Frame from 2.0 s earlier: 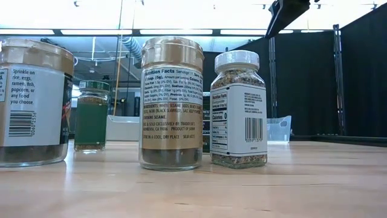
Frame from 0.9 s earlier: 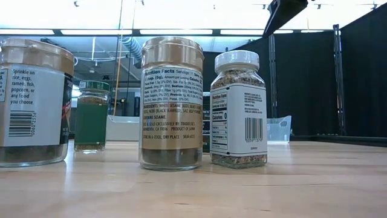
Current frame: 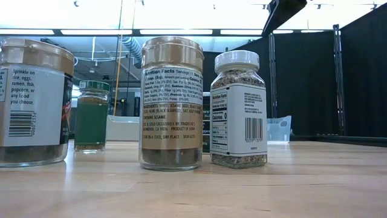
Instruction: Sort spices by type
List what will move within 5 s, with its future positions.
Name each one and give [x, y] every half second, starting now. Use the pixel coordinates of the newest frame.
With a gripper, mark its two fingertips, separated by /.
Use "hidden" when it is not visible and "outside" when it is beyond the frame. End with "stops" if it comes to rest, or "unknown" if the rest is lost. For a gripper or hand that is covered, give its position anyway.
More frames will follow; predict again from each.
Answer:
robot's right gripper: [268, 35]/[264, 38] [268, 35]/[264, 38] [268, 35]/[264, 38] [264, 37]/[262, 40] [263, 37]/[261, 40] [263, 37]/[261, 40] [263, 37]/[261, 40] [263, 36]/[261, 40] [240, 31]/[240, 36] [217, 69]/[213, 75] [195, 69]/[194, 76]

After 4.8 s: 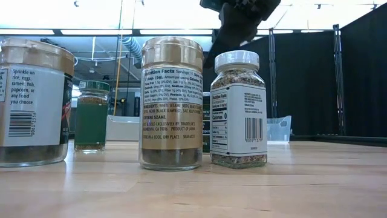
dark green pepper tin: [205, 123] [205, 123] [205, 123] [205, 123] [205, 123] [205, 123] [205, 123] [205, 123] [206, 123] [206, 110] [203, 79]
robot's right gripper: [207, 61]/[204, 69] [191, 90]/[193, 94] [198, 97]/[201, 102] [200, 96]/[201, 101] [198, 97]/[202, 104] [196, 62]/[201, 74] [198, 75]/[202, 83] [199, 95]/[202, 100] [206, 112]/[209, 114] [214, 116]/[215, 116] [209, 65]/[211, 70]

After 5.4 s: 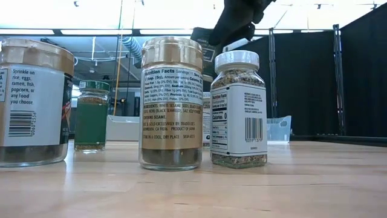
dark green pepper tin: [201, 54] [196, 45] [194, 42] [192, 41] [189, 38] [187, 37] [186, 36] [185, 37] [179, 30] [168, 5] hidden
robot's left gripper: outside outside [180, 1]/outside [193, 16]/[189, 0] [196, 24]/[190, 9] [197, 31]/[192, 16] [195, 27]/[192, 18] [195, 27]/[192, 19] [185, 23]/[183, 15] outside outside
robot's right gripper: [210, 44]/[213, 50] [207, 34]/[209, 41] [204, 32]/[207, 39] [200, 29]/[203, 36] [199, 29]/[202, 36] [197, 27]/[201, 34] [197, 27]/[200, 34] [193, 21]/[201, 36] [224, 9]/[227, 27] [252, 14]/[255, 28] [249, 19]/[252, 31]

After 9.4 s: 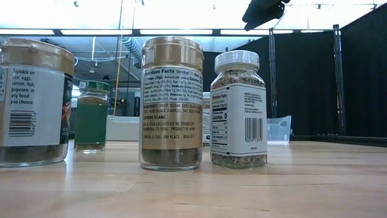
robot's left gripper: outside outside outside outside outside outside outside outside outside outside [36, 20]/outside
robot's right gripper: [245, 23]/[247, 32] [245, 23]/[247, 32] [245, 23]/[247, 32] [242, 22]/[245, 32] [242, 22]/[245, 32] [242, 23]/[245, 32] [236, 16]/[239, 27] [234, 12]/[237, 24] [234, 9]/[237, 23] [232, 5]/[236, 21] [232, 6]/[236, 21]

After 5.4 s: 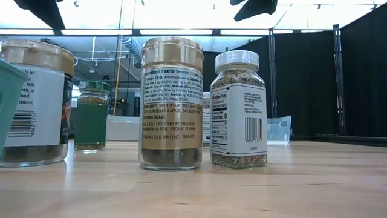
gold-lidded furikake jar: [30, 103] [30, 103] [33, 103] [39, 103] [45, 105] stops
robot's left gripper: [62, 31]/outside [65, 35]/[42, 3] [60, 66]/[32, 48] [60, 73]/[31, 60] [75, 52]/[55, 39] [76, 54]/[53, 39] [72, 61]/[45, 47] [75, 74]/[49, 68] [71, 66]/[52, 58] [75, 67]/[60, 61] [69, 86]/[50, 83]

